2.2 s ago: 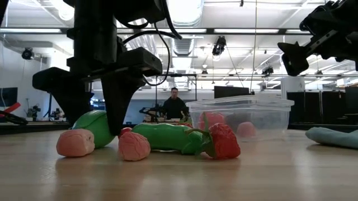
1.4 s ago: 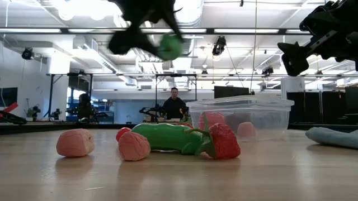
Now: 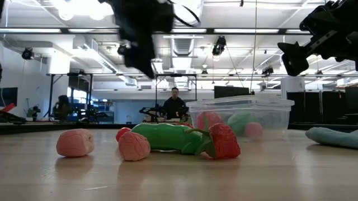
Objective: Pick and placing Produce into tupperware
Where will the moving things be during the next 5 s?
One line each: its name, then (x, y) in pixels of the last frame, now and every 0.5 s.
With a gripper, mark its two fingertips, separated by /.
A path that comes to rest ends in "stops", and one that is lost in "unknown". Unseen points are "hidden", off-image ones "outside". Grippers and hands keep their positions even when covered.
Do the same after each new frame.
small glossy red toy fruit: (125, 136) (125, 136) (125, 136) (125, 136) (125, 136) (125, 136) (128, 135) (134, 121) (141, 105) (148, 88) (206, 70)
robot's left gripper: (154, 77)/(156, 59) (139, 94)/(123, 91) (133, 128)/(113, 131) (136, 135)/(122, 138) (131, 139)/(120, 141) (130, 142)/(120, 145) (133, 140)/(124, 143) (135, 137)/(126, 140) (134, 137)/(128, 139) (151, 89)/(148, 89) (210, 65)/(212, 64)

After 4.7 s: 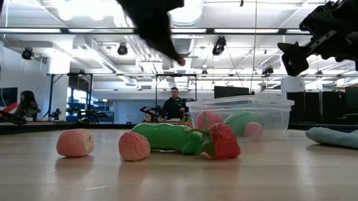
small glossy red toy fruit: (180, 60) (224, 77) hidden hidden hidden hidden hidden hidden hidden hidden hidden
red toy strawberry: (182, 135) (182, 135) (182, 135) (182, 135) (182, 135) (182, 135) (182, 135) (182, 135) (183, 135) (188, 135) (210, 133)
robot's left gripper: (183, 62)/(183, 61) (221, 78)/(224, 77) (191, 81)/(194, 80) (170, 85)/(156, 84) (158, 111)/(140, 115) (144, 111)/(163, 100) (132, 113)/(152, 105) (145, 119)/(170, 108) (135, 128)/(161, 118) (171, 108)/(197, 88) (186, 134)/(215, 115)

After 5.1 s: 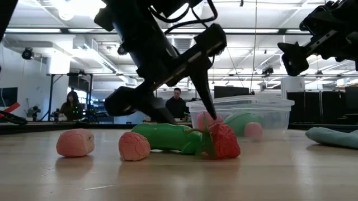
red toy strawberry: (215, 132) (224, 135) stops
robot's left gripper: (185, 134)/(213, 116) (146, 112)/(173, 101) (153, 122)/(177, 115) (160, 128)/(183, 121) (160, 130)/(182, 124) (172, 115)/(196, 104) (165, 110)/(188, 100) (162, 125)/(184, 117) (159, 137)/(181, 130) (164, 141)/(180, 137) (166, 141)/(180, 137)

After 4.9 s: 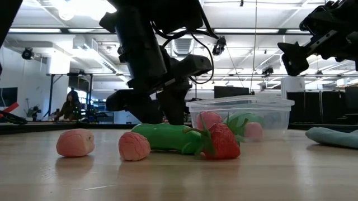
robot's left gripper: (166, 141)/(180, 137) (180, 129)/(192, 124) (191, 105)/(201, 100) (203, 101)/(211, 97) (193, 115)/(193, 116) (194, 123)/(196, 125) (195, 128)/(196, 129) (196, 136)/(196, 138) (193, 139)/(193, 140) (193, 136)/(194, 138) (216, 77)/(218, 76)

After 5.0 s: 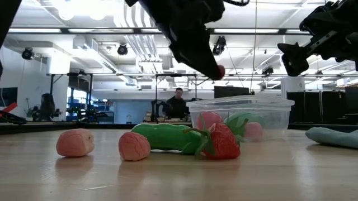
robot's left gripper: (216, 77)/(218, 76) (222, 95)/(225, 95) (225, 90)/(234, 87) (204, 3)/outside outside outside outside outside outside (110, 13)/outside (72, 55)/(45, 24)

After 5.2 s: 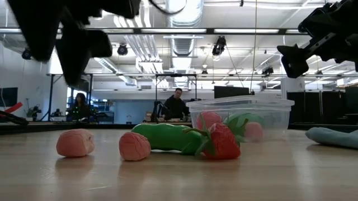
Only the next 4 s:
pink toy produce piece: (76, 143) (76, 143) (76, 143) (76, 143) (76, 143) (76, 143) (76, 143) (84, 126) (94, 102)
robot's left gripper: (73, 82)/(47, 59) (81, 99)/(57, 81) (105, 88)/(85, 61) (114, 89)/(100, 63) (96, 119)/(78, 105) (94, 144)/(75, 139) (89, 151)/(73, 149) (85, 151)/(76, 150) (143, 81)/(142, 75)

